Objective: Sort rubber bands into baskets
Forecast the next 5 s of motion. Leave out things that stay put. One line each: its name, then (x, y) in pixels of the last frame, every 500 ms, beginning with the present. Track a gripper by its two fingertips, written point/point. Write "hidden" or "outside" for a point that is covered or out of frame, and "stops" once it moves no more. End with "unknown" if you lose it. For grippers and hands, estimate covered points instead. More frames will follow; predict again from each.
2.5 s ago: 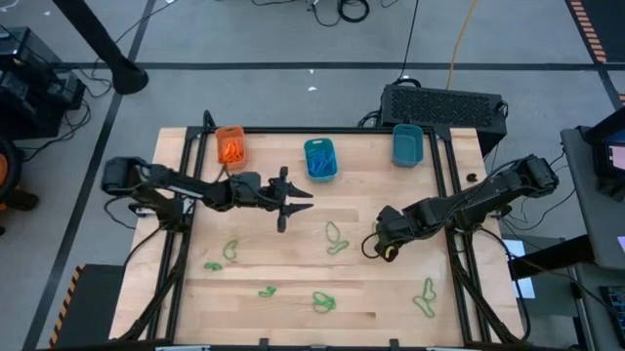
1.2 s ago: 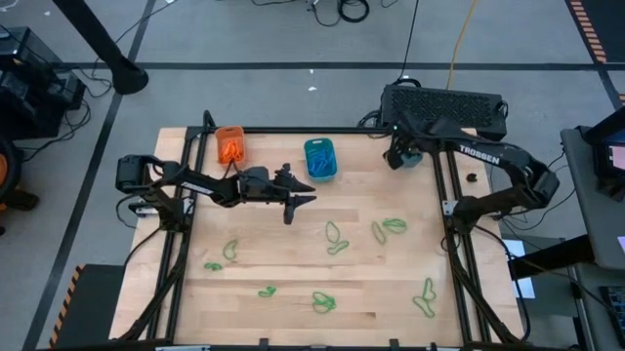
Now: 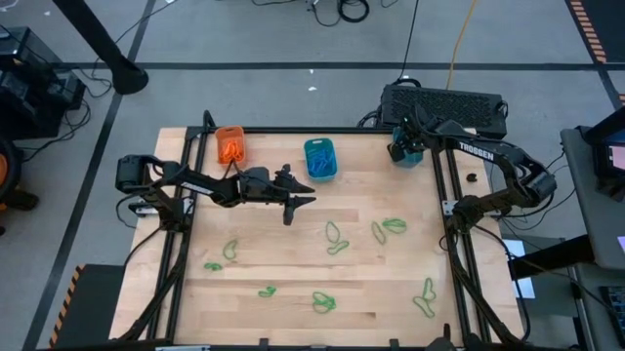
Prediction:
green rubber band: (324, 305) (324, 305) (324, 305) (324, 305) (324, 305) (324, 305) (324, 305) (326, 304) (330, 292) (334, 276) hidden
robot's left gripper: (315, 191)/(316, 199) (315, 192)/(316, 200) (311, 200)/(310, 208) (289, 198)/(288, 206) (289, 219)/(286, 228) (292, 219)/(289, 228) (292, 219)/(289, 228) (292, 220)/(289, 228) (292, 219)/(289, 228) (293, 220)/(290, 229) (278, 209)/(277, 218)
robot's right gripper: (407, 145)/(407, 145) (403, 148)/(410, 145) (386, 165)/(394, 161) (362, 210)/(366, 202) (344, 271)/(341, 260) (334, 296)/(330, 285) (331, 306)/(327, 296) (329, 302)/(328, 301) (324, 297)/(324, 297) (339, 246)/(339, 246) (381, 181)/(381, 181)

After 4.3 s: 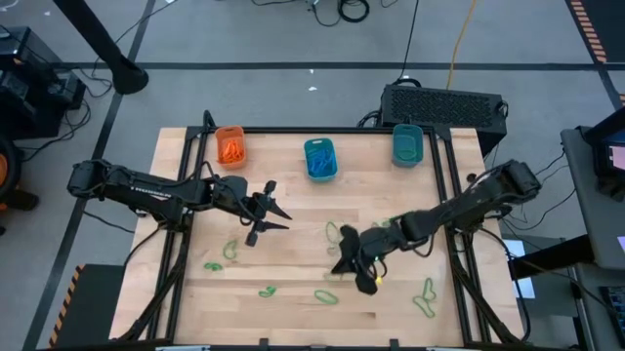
green rubber band: (334, 276) hidden hidden (410, 155) stops
robot's left gripper: (292, 219)/(289, 228) (282, 220)/(280, 228) (275, 200)/(275, 208) (274, 188)/(275, 196) (271, 172)/(273, 179) (270, 187)/(271, 195) (264, 199)/(263, 207) stops
robot's right gripper: (332, 274)/(332, 274) (365, 201)/(365, 201) (394, 155)/(394, 155) (407, 141)/(407, 141) (407, 146)/(408, 146) (404, 145)/(411, 141) (361, 156)/(367, 150) (324, 203)/(325, 194) (296, 267)/(294, 257) (318, 237)/(321, 228) (332, 231)/(335, 223)

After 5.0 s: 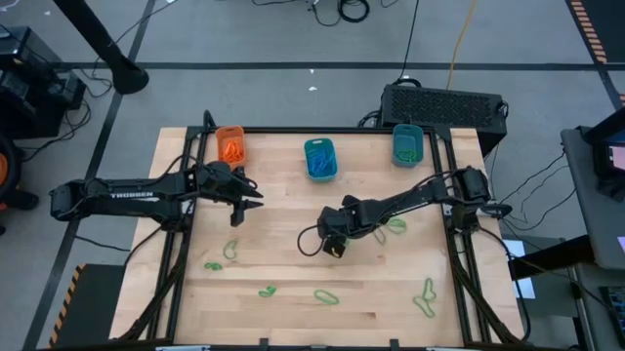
robot's left gripper: (263, 197)/(263, 205) (263, 197)/(263, 205) (263, 197)/(263, 205) (263, 197)/(263, 205) (263, 197)/(263, 205) (264, 197)/(264, 204) (271, 190)/(271, 198) (274, 189)/(274, 197) (275, 194)/(274, 203) (275, 202)/(274, 210) (275, 203)/(274, 212)
robot's right gripper: (332, 231)/(335, 223) (335, 230)/(338, 225) (337, 221)/(337, 221) (365, 181)/(365, 181) (399, 145)/(399, 145) (410, 141)/(410, 141) (410, 143)/(412, 142) (408, 152)/(413, 149) (399, 173)/(404, 169) (391, 211)/(394, 206) (390, 233)/(392, 227)

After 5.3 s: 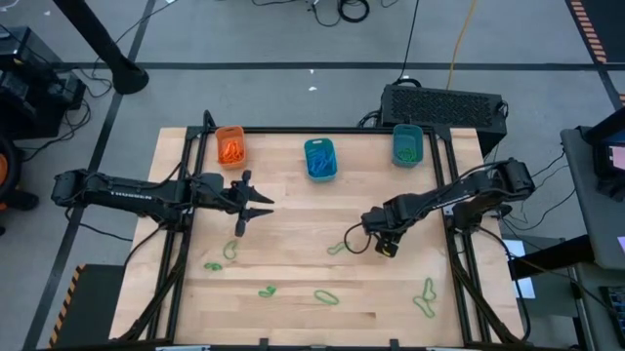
robot's left gripper: (275, 203)/(274, 211) (275, 203)/(274, 211) (275, 203)/(274, 211) (274, 203)/(274, 212) (273, 200)/(273, 208) (271, 198)/(272, 206) (268, 188)/(269, 196) (252, 160)/(256, 167) (248, 156)/(252, 163) (251, 164)/(254, 172) (258, 179)/(259, 187)
robot's right gripper: (391, 234)/(393, 229) (390, 235)/(392, 230) (388, 224)/(388, 224) (384, 214)/(384, 214) (384, 186)/(384, 186) (399, 154)/(399, 154) (406, 142)/(406, 142) (405, 143)/(405, 143) (404, 141)/(410, 138) (387, 163)/(392, 158) (379, 221)/(383, 214)

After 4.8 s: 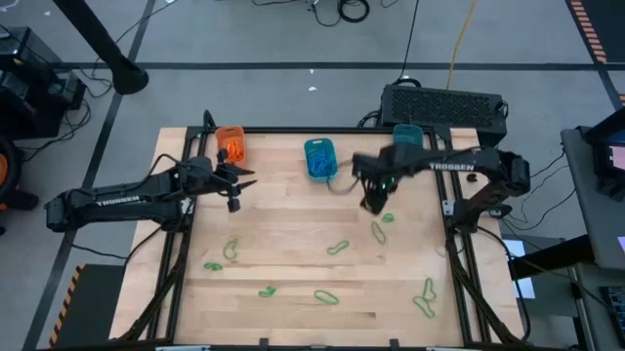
green rubber band: (424, 307) (424, 307) (424, 307) (424, 307) hidden hidden hidden hidden hidden hidden (410, 155)
robot's left gripper: (255, 172)/(257, 180) (259, 179)/(260, 187) (262, 195)/(260, 204) (263, 196)/(261, 205) (263, 196)/(261, 205) (263, 196)/(261, 205) (263, 196)/(261, 205) (263, 196)/(261, 205) (263, 196)/(261, 204) (264, 189)/(263, 198) (262, 175)/(263, 184)
robot's right gripper: (378, 195)/(383, 188) (395, 260)/(399, 251) (415, 291)/(419, 283) (416, 305)/(420, 297) (419, 308)/(424, 301) (418, 310)/(422, 304) (416, 308)/(416, 308) (391, 277)/(391, 277) (381, 197)/(381, 197) (404, 149)/(404, 149) (407, 147)/(407, 147)

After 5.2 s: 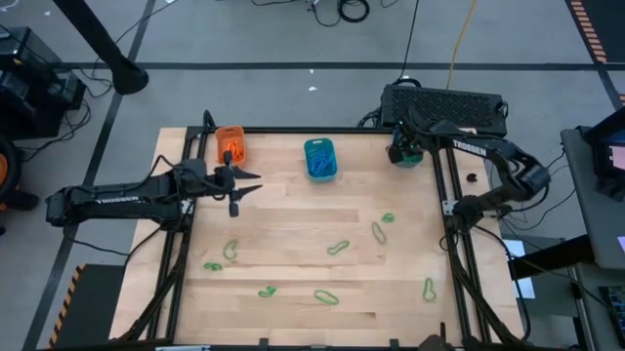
robot's right gripper: (407, 149)/(408, 149) (405, 151)/(413, 148) (383, 157)/(390, 151) (386, 205)/(392, 198) (391, 221)/(399, 212) (389, 223)/(395, 215) (390, 219)/(390, 218) (389, 197)/(390, 197) (407, 159)/(407, 159) (410, 150)/(410, 150) (413, 151)/(415, 150)

